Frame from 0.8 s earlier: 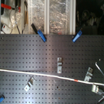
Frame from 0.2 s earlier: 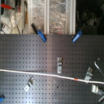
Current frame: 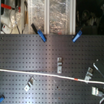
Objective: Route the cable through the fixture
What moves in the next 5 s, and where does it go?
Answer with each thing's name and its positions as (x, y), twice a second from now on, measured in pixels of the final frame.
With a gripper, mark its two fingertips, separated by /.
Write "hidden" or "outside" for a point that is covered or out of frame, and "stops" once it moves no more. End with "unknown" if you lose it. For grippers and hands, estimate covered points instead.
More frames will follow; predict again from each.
white cable with red mark: (52, 75) (51, 75) (49, 74) (48, 74) (46, 72) (43, 70) (42, 69) (44, 68) (46, 68) (45, 68) (43, 69)
robot's right gripper: outside (100, 83)/(101, 82) (98, 80)/(98, 79) (96, 77)/(96, 76) (92, 71)/(93, 70) (88, 70)/(89, 69) (85, 68)/(85, 67) (86, 67)/(86, 66) (89, 65)/(90, 64) (89, 64)/(89, 63) (85, 65)/(86, 64)

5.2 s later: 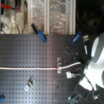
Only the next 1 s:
white cable with red mark: (42, 69) (40, 69) (39, 69)
robot's right gripper: (82, 64)/(83, 63) (81, 64)/(81, 64) (76, 64)/(77, 63)

